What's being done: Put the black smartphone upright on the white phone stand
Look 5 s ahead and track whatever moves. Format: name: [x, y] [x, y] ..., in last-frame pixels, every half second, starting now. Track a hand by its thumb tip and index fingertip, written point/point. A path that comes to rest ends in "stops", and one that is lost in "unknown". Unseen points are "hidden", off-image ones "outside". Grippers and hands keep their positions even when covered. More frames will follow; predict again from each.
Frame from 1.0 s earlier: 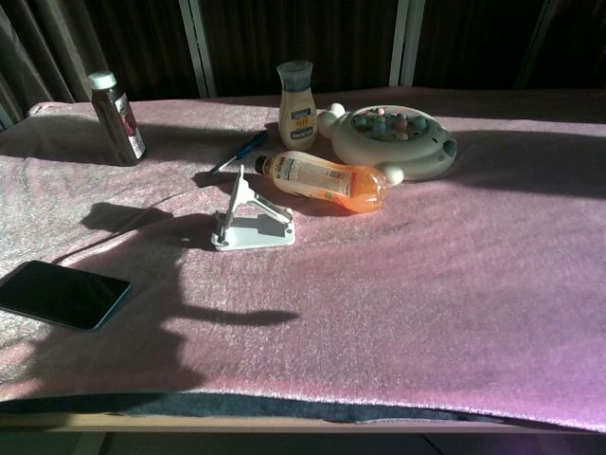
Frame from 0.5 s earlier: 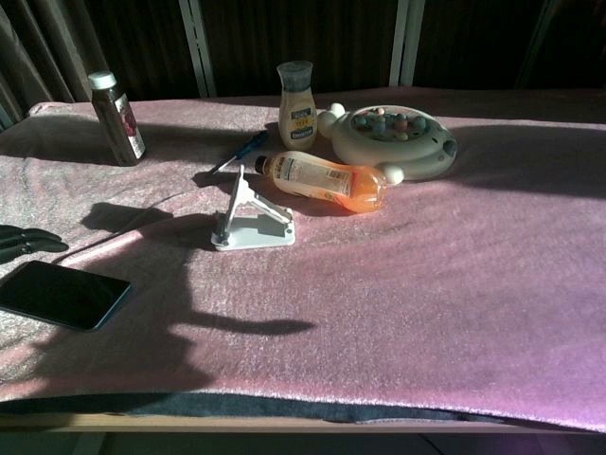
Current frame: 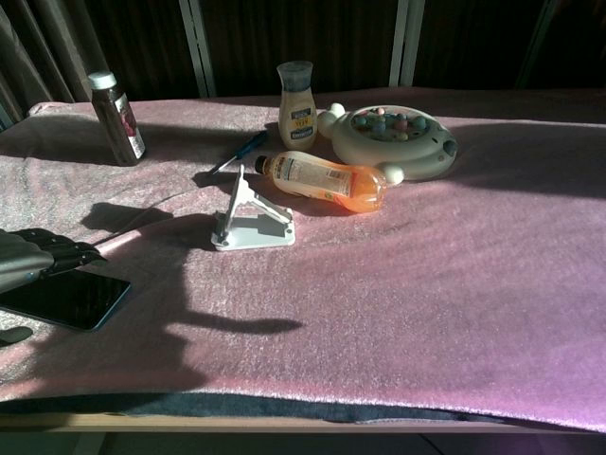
black smartphone with blue back: [58, 295] [55, 296] [55, 281] [64, 241] [79, 163] [138, 123] [187, 139] [209, 154] [218, 169] [222, 176] [228, 178]
robot hand: [31, 332]/[106, 261] [40, 328]/[106, 271] [47, 309]/[103, 259] [58, 273]/[109, 218] [74, 177]/[98, 126] [136, 130]/[153, 85] [184, 150]/[201, 99] [207, 164]/[221, 114] [216, 179]/[230, 130] [220, 186]/[234, 137] [223, 187]/[234, 134]

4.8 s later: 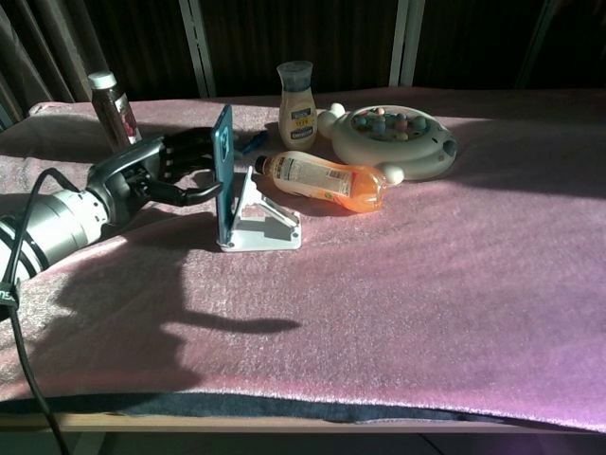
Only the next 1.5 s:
black smartphone with blue back: [224, 176] [233, 180] [240, 183] [241, 184]
robot hand: [222, 187]/[235, 136] [224, 188]/[232, 130] [219, 186]/[224, 120] [190, 174]/[199, 105]

